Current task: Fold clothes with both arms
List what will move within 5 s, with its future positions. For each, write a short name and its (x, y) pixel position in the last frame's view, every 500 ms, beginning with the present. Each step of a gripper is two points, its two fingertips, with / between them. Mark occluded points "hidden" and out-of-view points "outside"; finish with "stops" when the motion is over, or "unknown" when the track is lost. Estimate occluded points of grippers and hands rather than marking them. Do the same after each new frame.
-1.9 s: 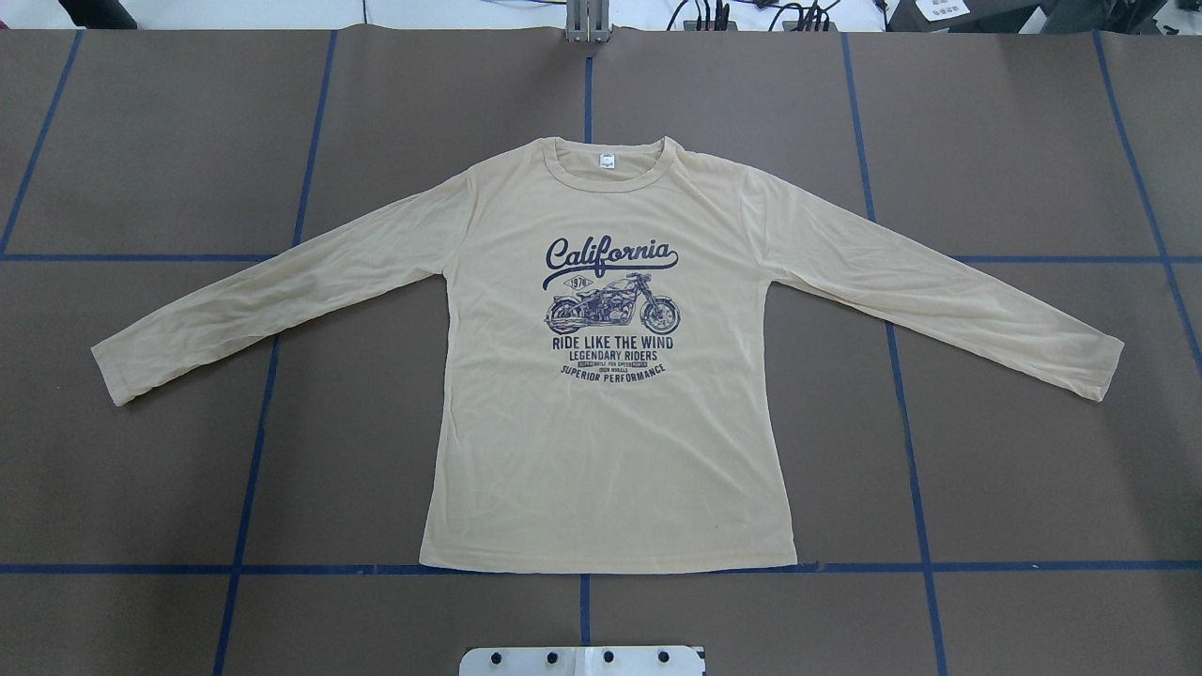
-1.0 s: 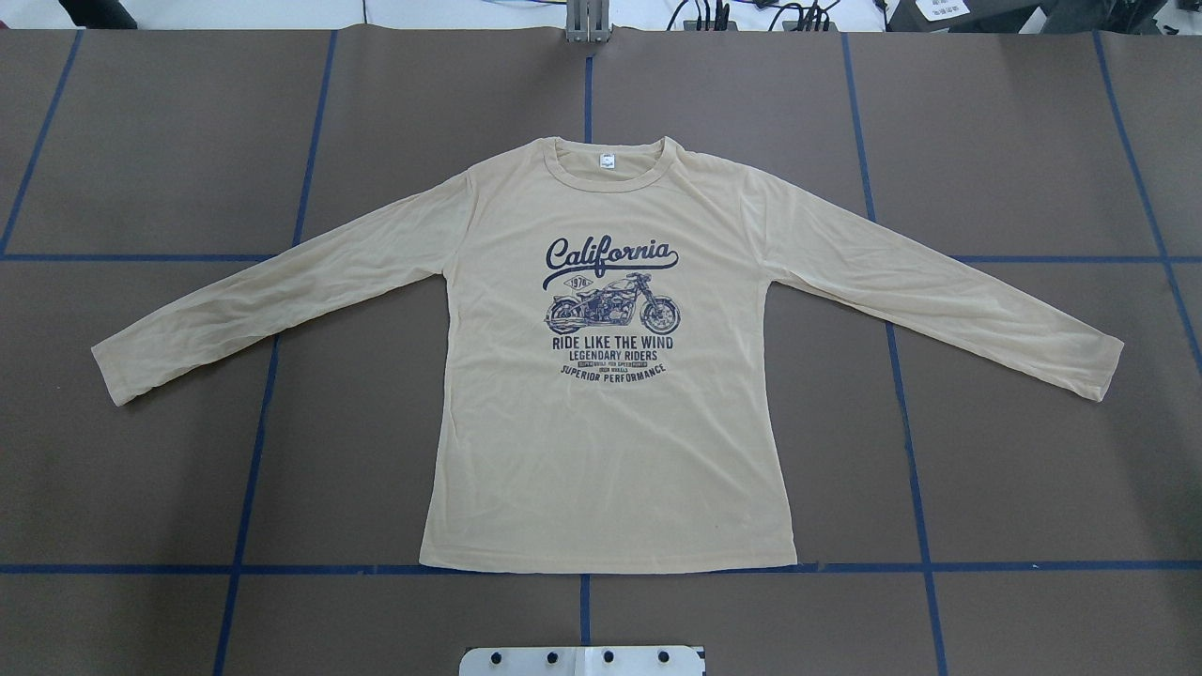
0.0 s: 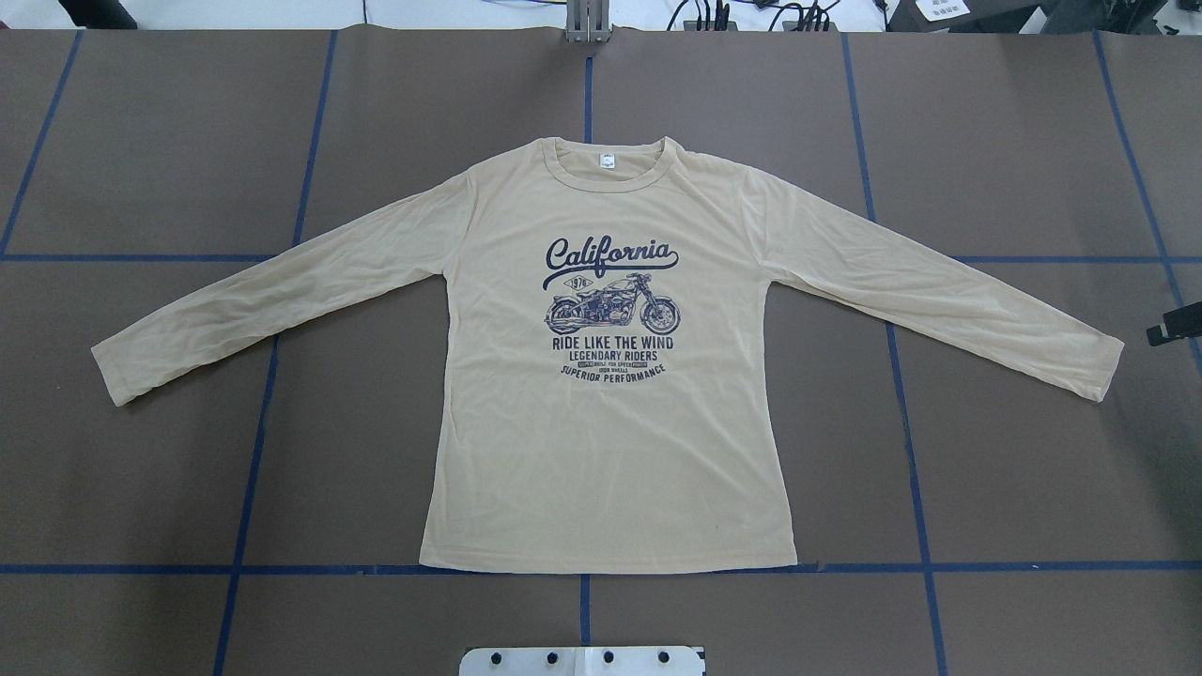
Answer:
cream long-sleeve shirt: (607, 346) (607, 346) (607, 346) (607, 346) (606, 346) (599, 346) (579, 346) (562, 349) stops
robot's right gripper: (1152, 338)/outside (1097, 336)/(1156, 335) (1093, 337)/(1149, 337) (1101, 341)/(1123, 342) (1105, 338)/(1105, 338) (1039, 284)/(1040, 284) (830, 202)/(830, 202) (640, 142)/(640, 142) (514, 128)/(515, 129) (460, 156)/(460, 157) (422, 169)/(425, 170)

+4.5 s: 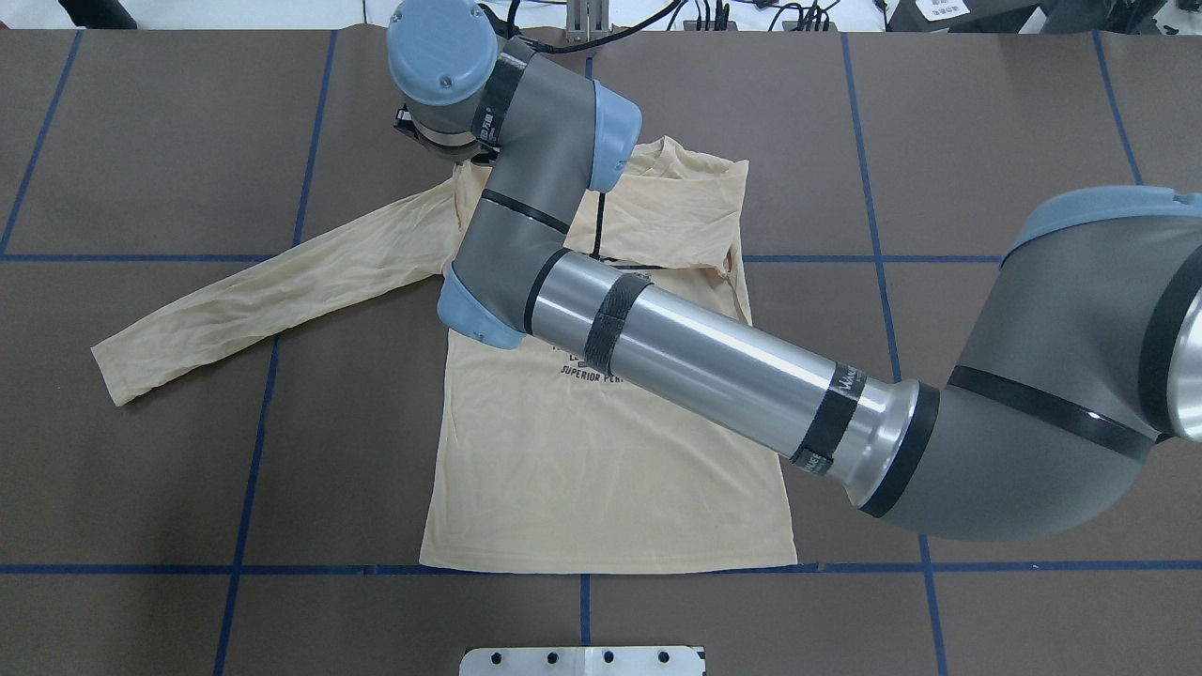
robot's left gripper: outside outside outside/(51, 253) (18, 294)/(75, 304) (63, 338)/(115, 348) (81, 354)/(114, 361) (83, 354)/(115, 360) (90, 351)/(118, 356) (117, 343)/(117, 343) (166, 302)/(167, 302) (319, 247)/(319, 246)
robot's right gripper: (457, 157)/(458, 157) (420, 169)/(424, 170) (375, 149)/(436, 172) (446, 135)/(513, 168) (527, 150)/(591, 182) (543, 154)/(607, 186) (544, 155)/(608, 187) (543, 155)/(607, 186) (553, 159)/(616, 190) (675, 171)/(736, 200) (836, 190)/(896, 210)

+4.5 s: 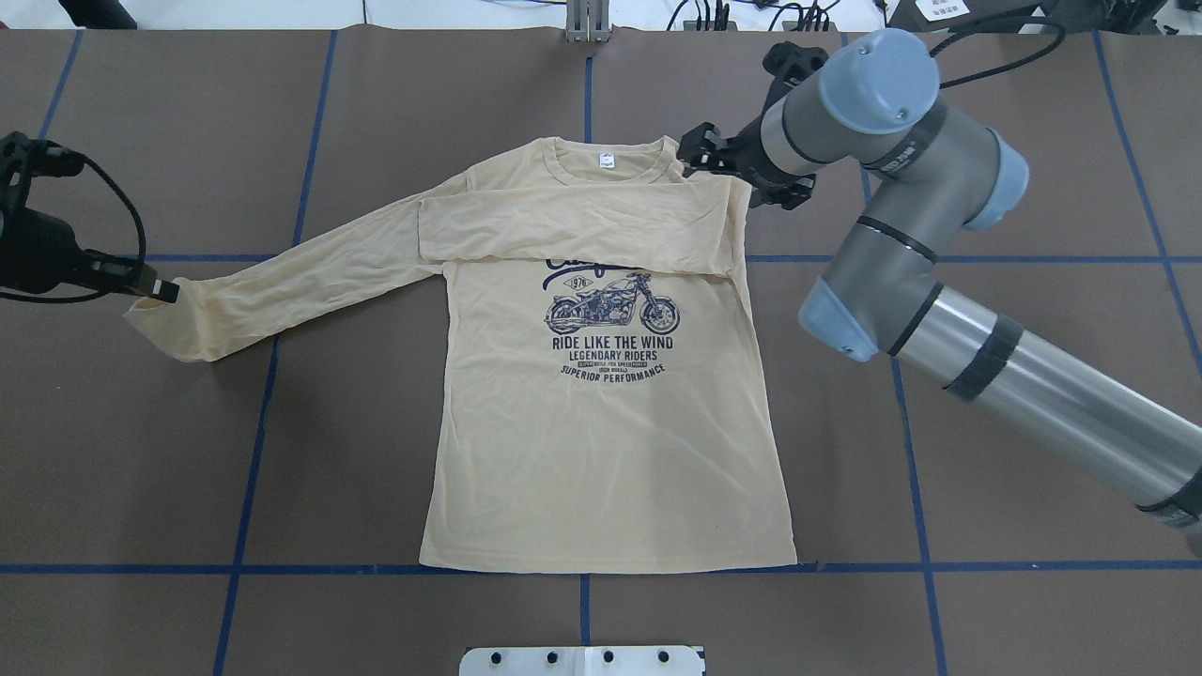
cream long-sleeve shirt: (565, 349) (578, 353) (590, 357) (594, 358) stops
robot's left gripper: (171, 298)/(172, 298) (333, 244)/(333, 244) (497, 183)/(497, 183) (619, 162)/(620, 162) (689, 190)/(689, 190) (723, 209)/(724, 208) (747, 229)/(759, 223) (715, 240)/(762, 212) (543, 243)/(592, 227) (437, 238)/(484, 225) (406, 251)/(457, 234)
robot's right gripper: (685, 172)/(745, 200) (844, 191)/(904, 211) (933, 202)/(995, 218) (967, 216)/(1031, 229) (971, 215)/(1034, 229) (970, 214)/(1033, 228) (968, 213)/(1031, 227) (912, 217)/(972, 240) (769, 302)/(825, 342) (699, 419)/(752, 471) (732, 491)/(786, 542)

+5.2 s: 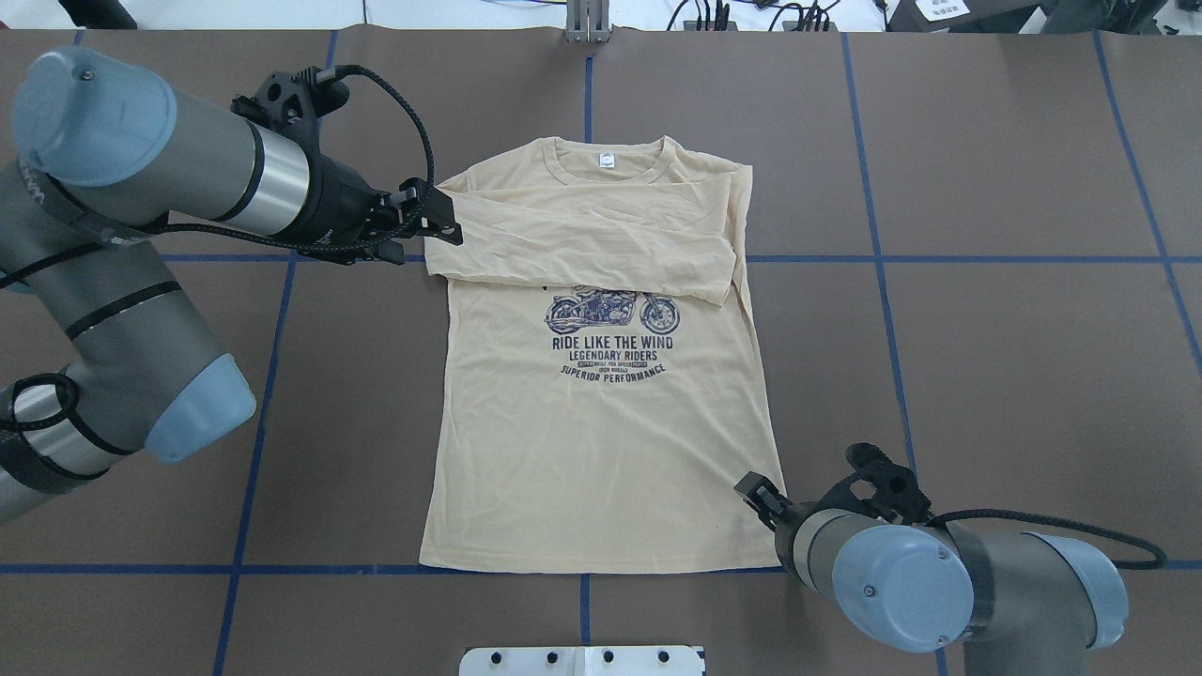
robot's left gripper: (405, 253)/(458, 235) (405, 253)/(458, 235) (405, 253)/(458, 235) (405, 253)/(458, 235) (425, 279)/(476, 256) (405, 429)/(455, 406) (387, 535)/(437, 512) (397, 543)/(437, 524) (404, 546)/(440, 529) (407, 555)/(440, 540) (413, 570)/(441, 558)
robot's right gripper: (751, 497)/(802, 549) (755, 513)/(804, 565) (758, 525)/(802, 570) (775, 539)/(788, 552) (778, 549)/(779, 550) stops

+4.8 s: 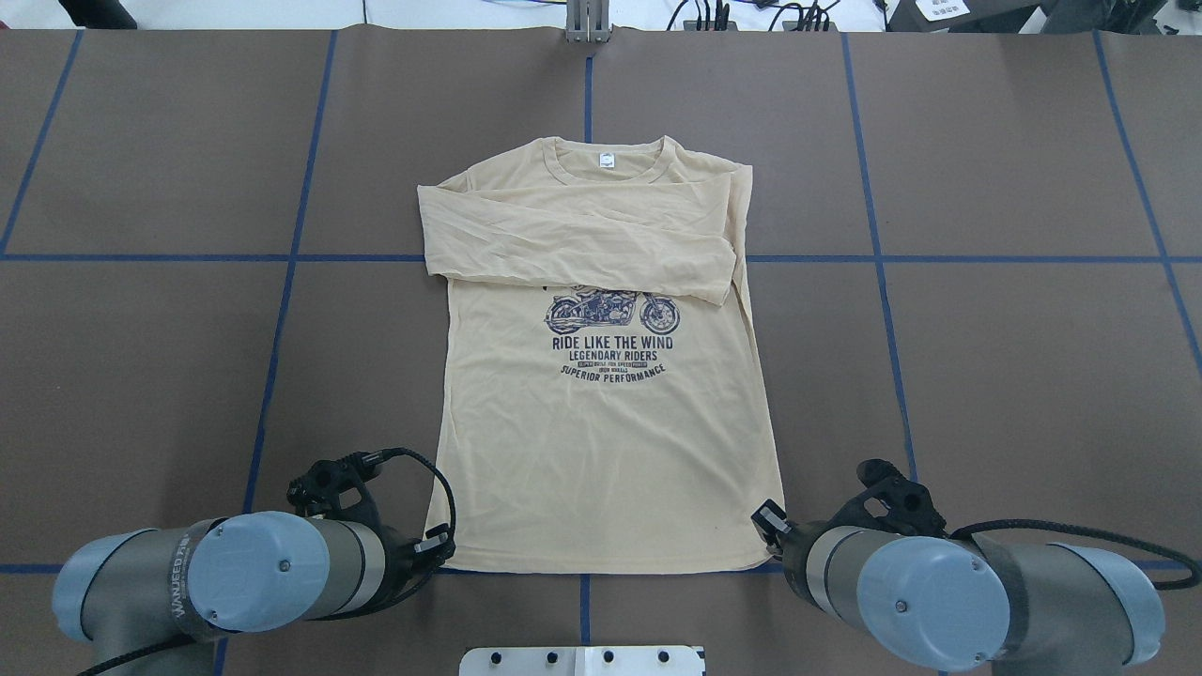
cream long-sleeve shirt: (599, 361) (599, 361) (599, 361) (603, 366) (606, 373) (603, 319) (601, 285) (599, 274) (599, 268) stops
robot's left gripper: (410, 566)/(441, 552) (426, 568)/(429, 566) (431, 557)/(431, 557) (433, 567)/(433, 567) (422, 558)/(422, 558) (434, 389)/(434, 389) (423, 273)/(424, 272) (434, 223)/(434, 223) (440, 211)/(440, 211) (429, 183)/(429, 183) (416, 179)/(432, 173)
robot's right gripper: (776, 545)/(777, 547) (775, 544)/(776, 546) (775, 544)/(776, 545) (792, 553)/(793, 554) (809, 540)/(810, 541) (778, 379)/(779, 380) (770, 245)/(771, 246) (756, 190)/(757, 190) (755, 176)/(756, 177) (753, 177)/(754, 178) (743, 173)/(756, 179)

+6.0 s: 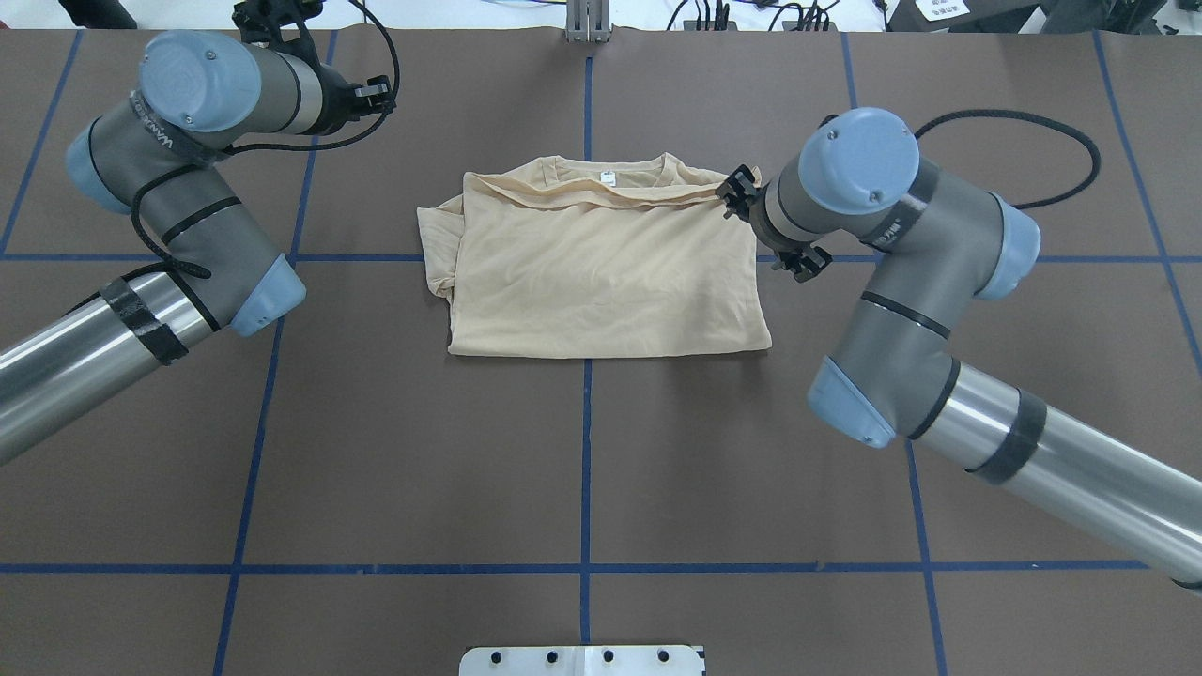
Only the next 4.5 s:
cream long-sleeve shirt: (599, 261) (599, 261) (599, 261) (599, 261) (599, 261) (652, 320) (709, 421) (727, 456) stops
robot's left gripper: (358, 113)/(389, 105) (345, 119)/(376, 112) (342, 122)/(373, 115) (336, 125)/(367, 119) (333, 131)/(363, 125) (366, 125)/(396, 118) (454, 258)/(487, 239) (494, 421)/(533, 399) (505, 469)/(542, 449) (511, 457)/(543, 442)
robot's right gripper: (732, 217)/(775, 262) (743, 282)/(779, 329) (745, 320)/(780, 363) (749, 331)/(766, 354) (759, 328)/(760, 330) (794, 414)/(795, 416) (810, 631)/(812, 633) (798, 636)/outside (768, 438)/(819, 504) (759, 392)/(807, 455)

